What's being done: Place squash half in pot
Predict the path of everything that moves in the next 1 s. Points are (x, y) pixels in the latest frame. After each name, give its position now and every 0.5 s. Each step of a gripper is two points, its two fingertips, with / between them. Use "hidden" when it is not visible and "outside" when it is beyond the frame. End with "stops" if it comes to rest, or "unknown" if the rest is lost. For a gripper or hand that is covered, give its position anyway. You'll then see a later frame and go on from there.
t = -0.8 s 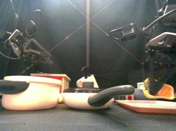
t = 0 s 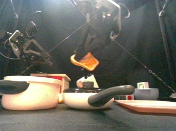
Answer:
orange squash half: (86, 62) (49, 65) (37, 71)
right gripper: (76, 60)/(77, 58) (38, 63)/(41, 62) (27, 66)/(38, 68)

